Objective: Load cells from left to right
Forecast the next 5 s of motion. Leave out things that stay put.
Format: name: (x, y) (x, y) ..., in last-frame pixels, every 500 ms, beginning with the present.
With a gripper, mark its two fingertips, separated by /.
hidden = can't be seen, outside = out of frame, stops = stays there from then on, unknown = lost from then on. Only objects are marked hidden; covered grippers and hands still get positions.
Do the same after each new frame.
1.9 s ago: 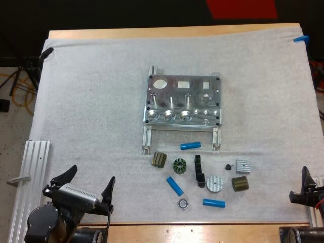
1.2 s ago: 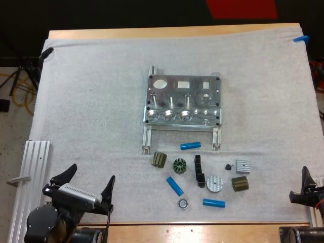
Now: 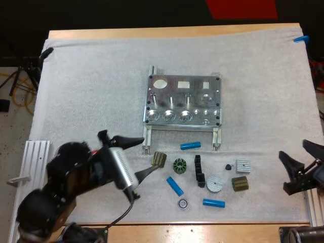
blue cylindrical battery cell: (190, 146) (190, 146) (190, 146) (190, 146) (190, 146) (191, 145) (190, 140) (181, 136) (179, 140) (179, 142) hidden
robot's left gripper: (144, 141)/(159, 165) (168, 115)/(180, 138) (176, 118)/(184, 135) (187, 135)/(192, 152) (190, 135)/(197, 150) (190, 138)/(195, 149) (191, 135)/(194, 142) (178, 130)/(181, 137) (175, 137)/(178, 146) stops
robot's right gripper: (280, 156)/(302, 140) (257, 157)/(272, 136) (256, 154)/(271, 133) (255, 154)/(271, 133) (255, 154)/(271, 133) (255, 154)/(271, 133) (253, 152)/(271, 134) (240, 152)/(255, 136) (215, 144)/(223, 131) (195, 143)/(201, 131) (181, 142)/(184, 134)

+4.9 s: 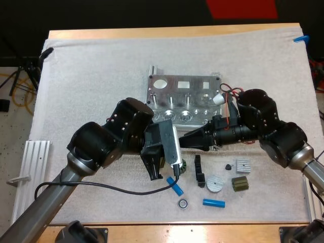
blue cylindrical battery cell: hidden hidden (182, 121) (208, 109) hidden hidden hidden hidden hidden (196, 109) (196, 109)
robot's left gripper: (175, 138)/(178, 146) (172, 133)/(177, 147) (143, 126)/(158, 148) (118, 143)/(136, 157) (118, 136)/(138, 150) stops
robot's right gripper: (181, 143)/(185, 133) (182, 140)/(184, 136) (187, 120)/(191, 114) (207, 108)/(212, 102) (199, 101)/(203, 95) (199, 104)/(204, 99) (197, 107)/(201, 102) (196, 107)/(200, 101) (194, 107)/(198, 102) (193, 107)/(198, 102) (189, 114)/(204, 97)

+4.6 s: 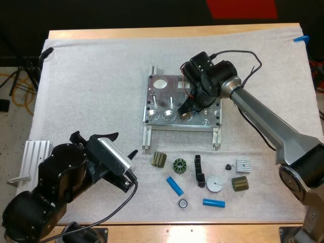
blue cylindrical battery cell: (175, 186) (175, 186) (175, 186) (175, 186) (175, 186) (175, 186) (175, 186) (177, 183) (175, 176) (177, 164) (167, 164)
robot's left gripper: (119, 135)/(138, 150) (119, 135)/(138, 150) (119, 132)/(138, 149) (141, 137)/(154, 157) (162, 156)/(165, 178) (178, 175)/(176, 193) (180, 172)/(178, 189) (178, 175)/(177, 187) (177, 177)/(177, 184) (172, 158)/(173, 166) (159, 157)/(162, 166)
robot's right gripper: (193, 107)/(198, 102) (188, 113)/(205, 93) (197, 98)/(219, 72) (229, 136)/(255, 107) (248, 200)/(265, 167) (250, 212)/(265, 180) (250, 212)/(265, 180) (250, 212)/(265, 180) (248, 208)/(263, 175) (243, 188)/(264, 160) (215, 163)/(229, 144)

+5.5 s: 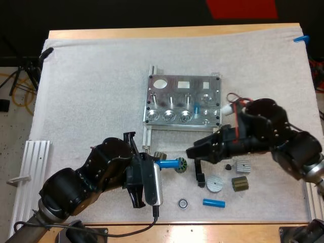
blue cylindrical battery cell: (167, 164) (170, 161) (177, 150) (189, 126) (200, 106) hidden hidden hidden hidden hidden hidden
robot's left gripper: (160, 158)/(163, 167) (163, 156)/(166, 165) (164, 154)/(167, 162) (130, 148)/(145, 168) (112, 147)/(132, 161) (113, 144)/(133, 157) stops
robot's right gripper: (188, 155)/(194, 142) (171, 168)/(176, 153) (174, 160)/(176, 154) (185, 131)/(190, 125) (200, 103)/(206, 97) (205, 105)/(210, 100) (205, 110)/(210, 104) (205, 109)/(209, 104) stops

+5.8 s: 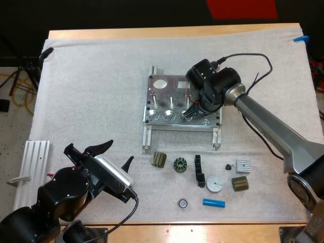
robot's left gripper: (113, 144)/(133, 157) (113, 144)/(133, 157) (113, 144)/(133, 157) (113, 144)/(133, 157) (113, 144)/(133, 157) (114, 139)/(135, 153) (141, 148)/(155, 170) (180, 160)/(185, 183) (206, 193)/(205, 219) (215, 195)/(215, 219) (210, 194)/(212, 216)
robot's right gripper: (206, 110)/(211, 105) (209, 120)/(218, 110) (206, 114)/(219, 101) (208, 101)/(222, 87) (209, 102)/(223, 89) (209, 98)/(224, 85) (228, 99)/(245, 80) (270, 184)/(284, 161) (273, 223)/(278, 203) (277, 215)/(281, 199) (277, 215)/(281, 199)

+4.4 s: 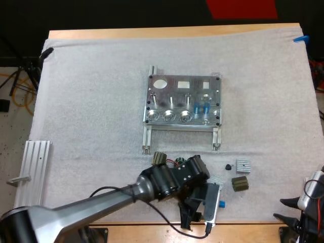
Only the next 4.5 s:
blue cylindrical battery cell: (214, 203) (214, 203) (214, 203) (207, 190) (200, 176) (194, 163) (193, 160) (191, 160) (191, 159) (192, 156)
robot's left gripper: (213, 196)/(212, 220) (210, 194)/(212, 216) (215, 195)/(217, 212) (217, 206)/(217, 214) (209, 176)/(210, 184) (191, 159)/(194, 168) (190, 159)/(193, 168) (187, 158)/(190, 166) (184, 157)/(187, 166) (185, 154)/(188, 163)
robot's right gripper: (276, 217)/(280, 201) (277, 215)/(281, 199) (277, 215)/(281, 199) (277, 215)/(281, 199) (262, 196)/(275, 178) (218, 174)/(225, 160) (198, 167)/(202, 156) (195, 164)/(199, 154) (198, 154)/(204, 143) (196, 157)/(201, 146)

